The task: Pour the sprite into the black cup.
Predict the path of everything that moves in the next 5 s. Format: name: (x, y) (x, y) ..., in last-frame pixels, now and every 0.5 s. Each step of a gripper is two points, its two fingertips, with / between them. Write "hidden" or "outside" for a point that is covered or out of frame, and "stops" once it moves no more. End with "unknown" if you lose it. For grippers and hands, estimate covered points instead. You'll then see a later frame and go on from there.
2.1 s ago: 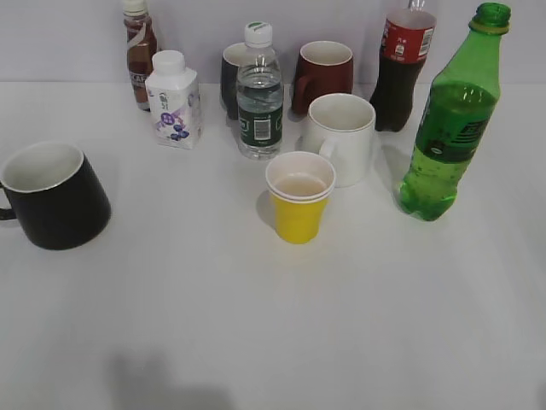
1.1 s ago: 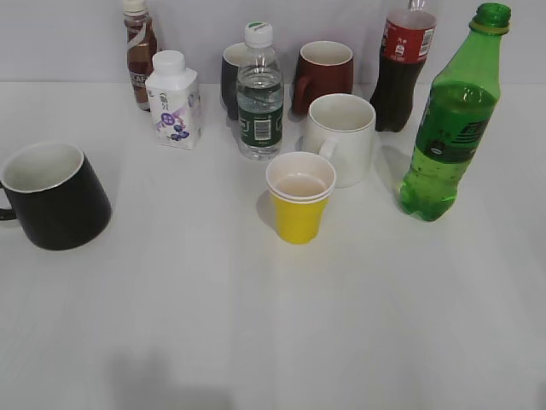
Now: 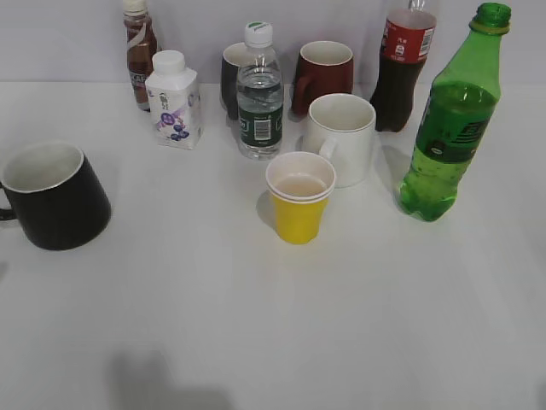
black mug with white interior: (53, 196) (55, 194) (58, 192) (62, 189) (64, 182) (57, 154) (53, 137) (66, 145) (101, 149) (148, 139) (166, 154)
green Sprite bottle: (453, 120) (453, 120) (453, 120) (453, 120) (453, 120) (453, 120) (453, 120) (452, 115) (433, 99) (393, 62) (370, 62)
robot's left gripper: outside outside outside/(0, 192) (9, 177)/(18, 178) (13, 168)/(18, 169) outside/(1, 129) outside (6, 106)/(11, 108) (47, 115)/(53, 117) (95, 82)/(100, 84) (121, 105)/(126, 108)
robot's right gripper: outside outside outside outside outside outside (519, 152)/outside (426, 149)/(483, 141) (397, 141)/(430, 132) (368, 101)/(394, 64) (353, 93)/(359, 45)

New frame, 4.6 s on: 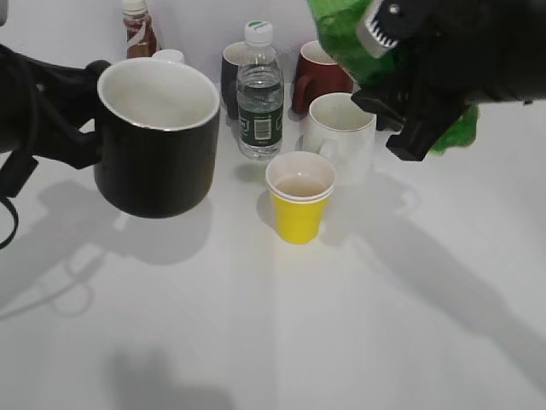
black mug with white interior: (154, 138) (168, 156) (183, 175) (190, 184) (190, 187) (191, 185) (189, 170) (173, 153) (153, 171) (137, 185) (134, 189)
green Sprite bottle: (388, 56) (367, 63) (351, 65) (350, 52) (348, 50) (350, 52) (350, 62) (371, 70) (439, 75) (493, 79) (493, 84)
robot's left gripper: (100, 83)/(105, 86) (121, 102)/(126, 105) (138, 119)/(143, 122) (144, 128)/(149, 131) (143, 129)/(148, 133) (143, 130)/(148, 133) (146, 118)/(151, 121) (100, 74)/(105, 76) (72, 128)/(77, 128) (88, 165)/(92, 165) (69, 184)/(87, 186)
robot's right gripper: (366, 98)/(390, 58) (352, 95)/(356, 47) (363, 80)/(360, 31) (364, 57)/(355, 8) (365, 51)/(354, 2) (363, 51)/(353, 2) (364, 85)/(363, 36) (387, 81)/(420, 53) (454, 93)/(494, 88) (449, 98)/(488, 93) (449, 98)/(488, 93)

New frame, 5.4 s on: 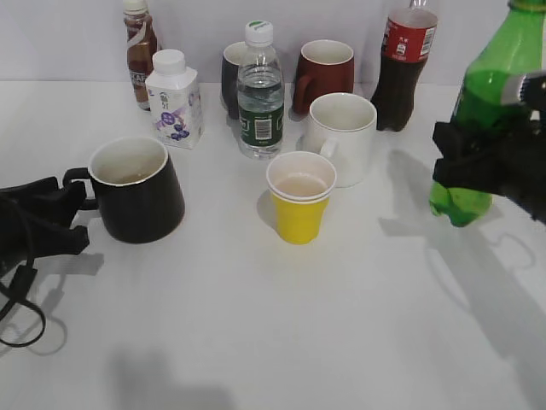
green Sprite bottle: (490, 111) (480, 133) (476, 130) (468, 133) (465, 133) stops
robot's left gripper: (53, 186)/(77, 189) (23, 168)/(50, 172) (8, 141)/(36, 146) (19, 141)/(47, 148) (18, 140)/(46, 146) outside outside outside stops
robot's right gripper: (444, 134)/(482, 129) (436, 151)/(472, 148) (426, 150)/(465, 143) (422, 137)/(468, 129) (422, 112)/(480, 101) outside outside outside stops

